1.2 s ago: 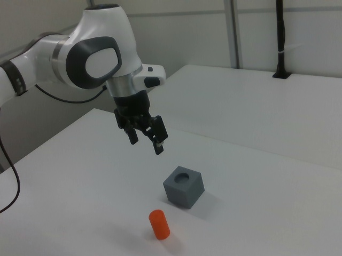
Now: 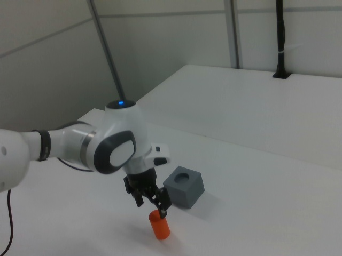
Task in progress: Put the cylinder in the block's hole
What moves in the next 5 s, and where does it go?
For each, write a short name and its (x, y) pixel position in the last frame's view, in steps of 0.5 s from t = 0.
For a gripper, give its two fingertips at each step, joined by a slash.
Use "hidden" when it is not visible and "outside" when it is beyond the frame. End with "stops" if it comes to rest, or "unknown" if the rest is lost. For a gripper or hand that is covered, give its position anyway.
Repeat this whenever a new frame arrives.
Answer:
orange cylinder: (159, 225) (160, 224) (163, 206) (170, 168) (177, 167) (179, 169) (179, 171) stops
gripper: (163, 216)/(142, 206) (165, 231)/(149, 222) (164, 212)/(152, 207) (175, 170)/(164, 165) (184, 169)/(173, 164) (182, 171)/(172, 166) (184, 175)/(173, 170) (188, 176)/(170, 168) (173, 156)/(154, 146) (158, 152)/(136, 144) (159, 152)/(136, 144)

